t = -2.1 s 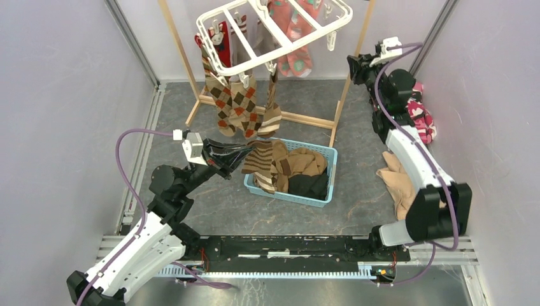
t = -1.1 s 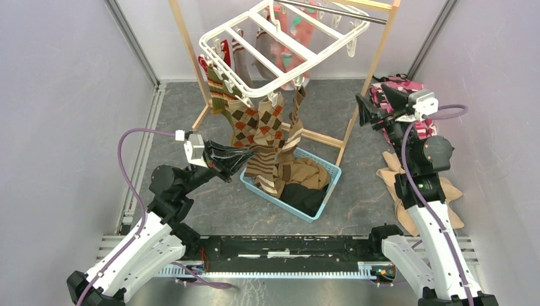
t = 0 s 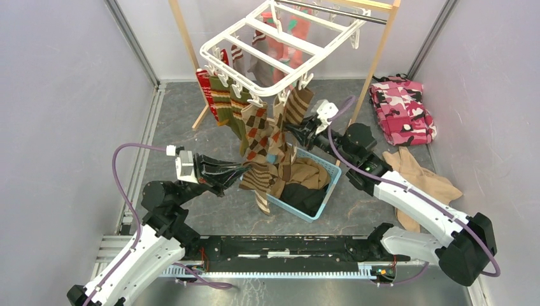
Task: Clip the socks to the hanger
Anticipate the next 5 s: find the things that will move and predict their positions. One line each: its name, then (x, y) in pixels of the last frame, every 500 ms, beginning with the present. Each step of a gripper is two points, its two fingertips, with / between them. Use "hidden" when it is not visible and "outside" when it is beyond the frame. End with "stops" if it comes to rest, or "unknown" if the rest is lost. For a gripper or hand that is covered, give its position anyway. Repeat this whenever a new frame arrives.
brown striped sock: (256, 183) (252, 190) (249, 194) (251, 189) (273, 165) (276, 125) (271, 109) stops
white clip hanger: (283, 45) (284, 44) (279, 42) (273, 44) (274, 44) (277, 42) (274, 41) stops
brown striped sock: (294, 117) (267, 120) (244, 123) (251, 125) (240, 110) (249, 113) (248, 109) stops
robot's left gripper: (252, 163)/(252, 163) (246, 169)/(246, 169) (242, 174)/(242, 174) (244, 170)/(244, 170) (271, 137)/(271, 137) (275, 99)/(275, 99) (262, 88)/(262, 88) stops
robot's right gripper: (285, 124)/(288, 121) (242, 133)/(244, 130) (227, 141)/(235, 122) (254, 153)/(268, 124) (305, 115)/(330, 92) (314, 81)/(335, 61) (318, 74)/(331, 55) (317, 74)/(325, 57) (307, 79)/(314, 60) (302, 76)/(309, 59) (303, 74)/(308, 60)

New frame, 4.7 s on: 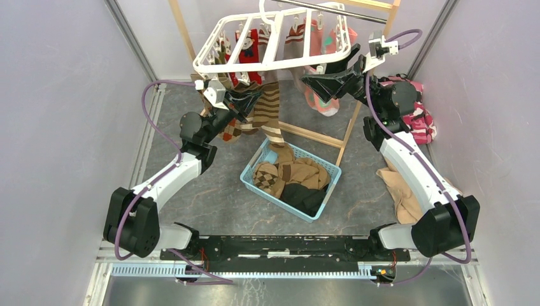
brown striped sock: (268, 109) (268, 109) (268, 109) (268, 109) (268, 109) (269, 112) (271, 118) (275, 143) (277, 153) (296, 132) (301, 125)
brown striped sock: (246, 107) (246, 107) (246, 107) (246, 107) (246, 107) (246, 108) (247, 109) (252, 115) stops
robot's left gripper: (262, 90)/(262, 90) (262, 90)/(262, 90) (262, 89)/(262, 89) (262, 89)/(262, 89) (261, 89)/(261, 89) (261, 89)/(261, 89) (265, 97)/(265, 97) (269, 121)/(269, 121) (273, 130)/(273, 130) (294, 109)/(294, 109) (301, 98)/(301, 98)
robot's right gripper: (302, 75)/(308, 60) (303, 74)/(308, 60) (306, 71)/(309, 60) (308, 69)/(310, 61) stops

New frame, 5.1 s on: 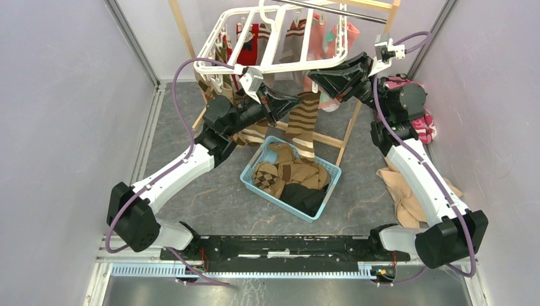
brown striped sock: (303, 123) (304, 122) (305, 119) (303, 118) (304, 117) (299, 113) (284, 109) (269, 104) (253, 104) (234, 102) (215, 99)
white clip hanger: (273, 39) (273, 38) (273, 38) (273, 38) (272, 39) (269, 39) (265, 40) (261, 41) (264, 41) (264, 41) (258, 41)
brown striped sock: (252, 117) (252, 117) (252, 117) (253, 116) (252, 116) (247, 116) (237, 116) (227, 116) (224, 105) (221, 82) (226, 55)
robot's left gripper: (302, 99)/(302, 99) (304, 99)/(304, 99) (304, 96)/(304, 96) (302, 93)/(302, 93) (301, 93)/(301, 93) (301, 93)/(301, 93) (296, 91)/(296, 91) (270, 78)/(270, 78) (250, 74)/(250, 74) (224, 66)/(224, 66) (202, 59)/(202, 59)
robot's right gripper: (310, 71)/(312, 67) (308, 72)/(310, 68) (307, 72)/(310, 68) (307, 72)/(309, 68) (306, 74)/(310, 67) (305, 81)/(316, 61) (316, 96)/(333, 71) (331, 99)/(354, 77) (334, 99)/(358, 84) (332, 100)/(357, 87) (330, 104)/(354, 90)

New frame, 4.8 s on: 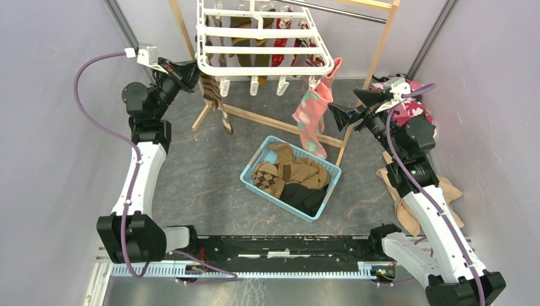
brown striped sock: (215, 100) (215, 99) (219, 102) (220, 102) (218, 106) (215, 112) (226, 114) (246, 122) (267, 113) (290, 118) (297, 110)
brown striped sock: (219, 55) (236, 54) (234, 51) (234, 51) (236, 52) (231, 55) (221, 65) (220, 89) (223, 103) (234, 109) (242, 113)
robot's left gripper: (204, 60)/(204, 60) (205, 60)/(205, 60) (205, 59)/(205, 59) (205, 59)/(205, 59) (203, 62)/(206, 62) (185, 73)/(199, 73) (173, 88)/(191, 85) (199, 112)/(214, 119) (213, 124)/(222, 132) (214, 129)/(222, 140) (217, 133)/(224, 144)
robot's right gripper: (331, 102)/(355, 90) (327, 106)/(349, 91) (325, 107)/(346, 91) (324, 108)/(345, 92) (324, 108)/(345, 92) (323, 109)/(344, 93) (322, 110)/(342, 94) (321, 111)/(341, 95) (322, 111)/(342, 96) (319, 117)/(338, 105) (304, 124)/(313, 116)

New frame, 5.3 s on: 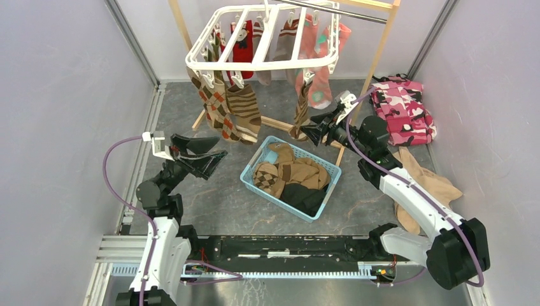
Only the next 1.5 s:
robot's left gripper: (218, 137)/(225, 149) (229, 148)/(234, 157) (248, 159)/(258, 172) (243, 157)/(253, 172)
robot's right gripper: (302, 127)/(311, 118) (307, 133)/(320, 122) (337, 127)/(364, 121) (351, 127)/(379, 123)

